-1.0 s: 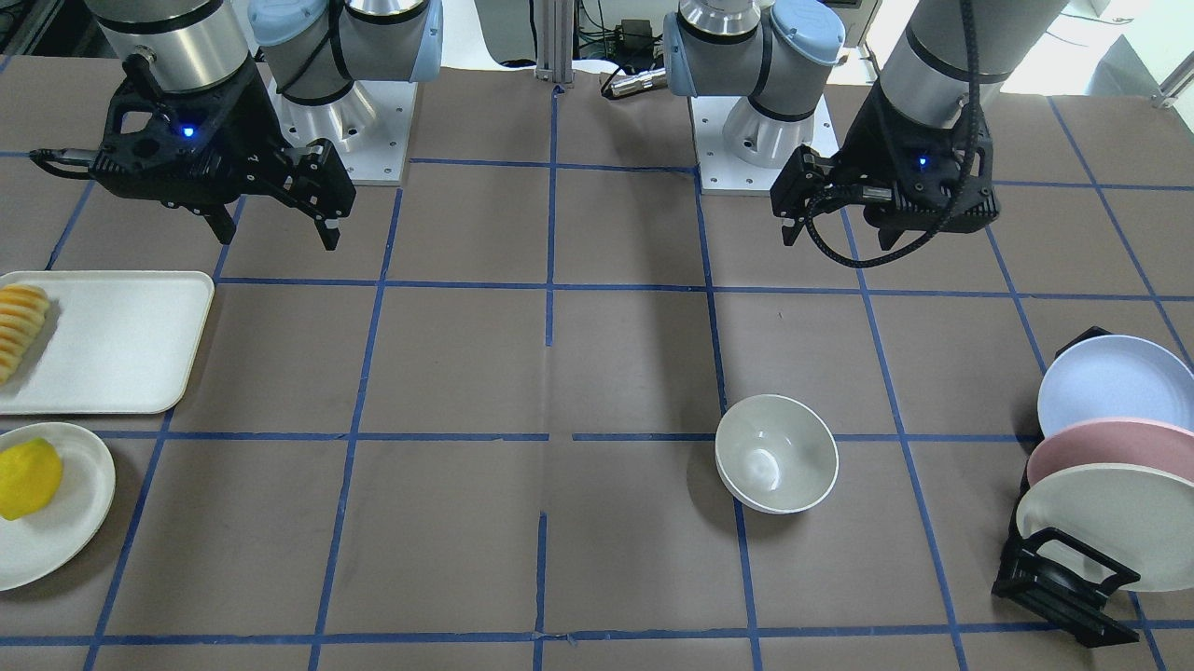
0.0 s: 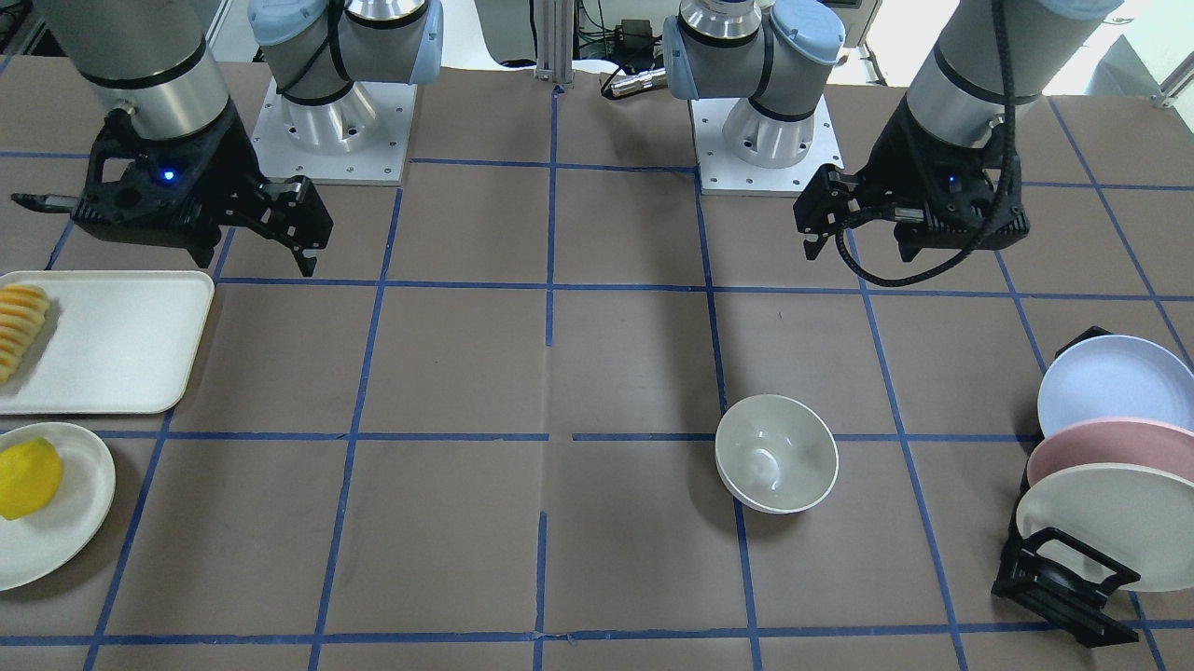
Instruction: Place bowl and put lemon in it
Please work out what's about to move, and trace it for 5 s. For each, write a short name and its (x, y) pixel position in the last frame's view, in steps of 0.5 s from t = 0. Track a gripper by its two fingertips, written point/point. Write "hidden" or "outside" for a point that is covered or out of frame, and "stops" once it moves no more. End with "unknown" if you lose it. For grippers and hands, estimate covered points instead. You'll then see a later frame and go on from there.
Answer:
white bowl: (776, 455) (776, 455) (776, 455) (773, 458) (762, 469) (751, 480) (703, 472) (623, 448) (550, 427) stops
yellow lemon: (26, 477) (26, 477) (26, 477) (25, 476) (22, 474) (18, 471) (32, 429) (60, 355) (96, 288) (203, 300) (310, 313)
robot's left gripper: (899, 258)/(813, 256) (941, 323)/(858, 328) (915, 427)/(840, 433) (876, 469)/(808, 473) (833, 482)/(815, 483) (819, 491)/(819, 491) (728, 467)/(728, 467) (630, 436)/(630, 436) (607, 423)/(607, 423) (624, 418)/(597, 421) (751, 393)/(672, 404)
robot's right gripper: (304, 269)/(210, 261) (98, 300)/(1, 295) outside (18, 430)/outside (60, 470)/outside (60, 468)/(14, 472) (27, 397)/outside (27, 278)/outside (143, 281)/(89, 278) (301, 276)/(245, 275) (349, 274)/(293, 275)

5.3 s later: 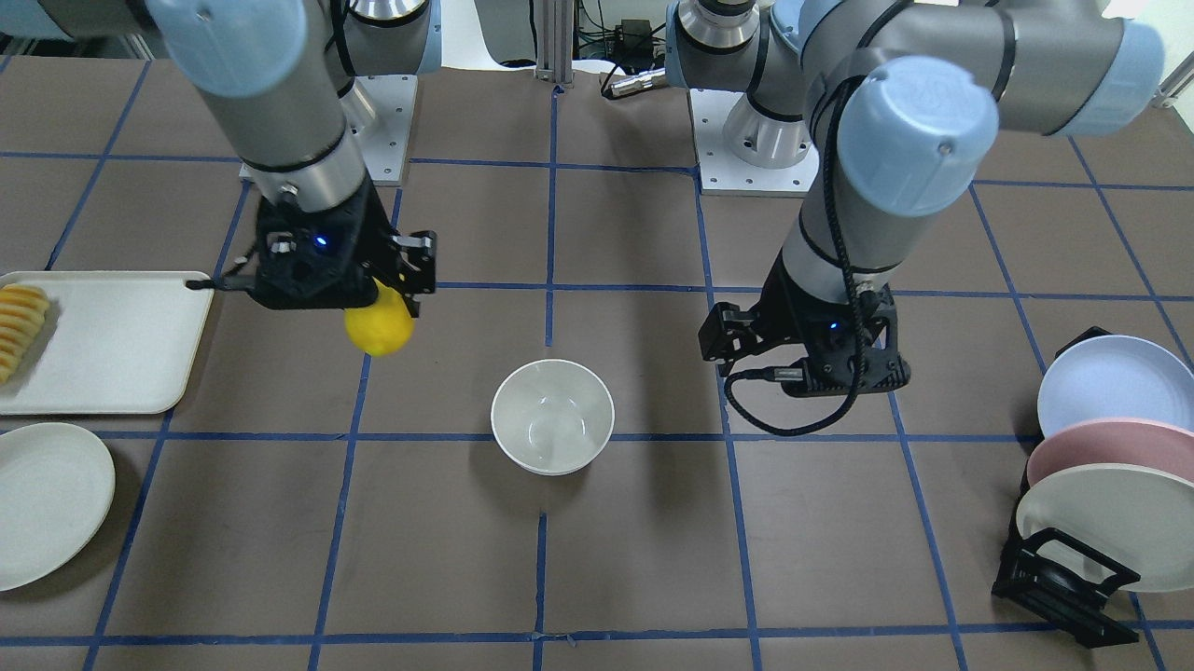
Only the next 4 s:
yellow lemon: (379, 321) (443, 364) (507, 407) (554, 437) stops
robot's left gripper: (818, 356)/(732, 361) (876, 294)/(788, 301) (868, 281)/(782, 284) (864, 272)/(778, 275) stops
robot's right gripper: (425, 315)/(372, 317) (542, 394)/(496, 399) (574, 424)/(532, 429) (575, 428)/(533, 434) (592, 404)/(521, 414) (552, 309)/(468, 317) (477, 221)/(386, 222) (355, 241)/(259, 236) (311, 237)/(215, 229)

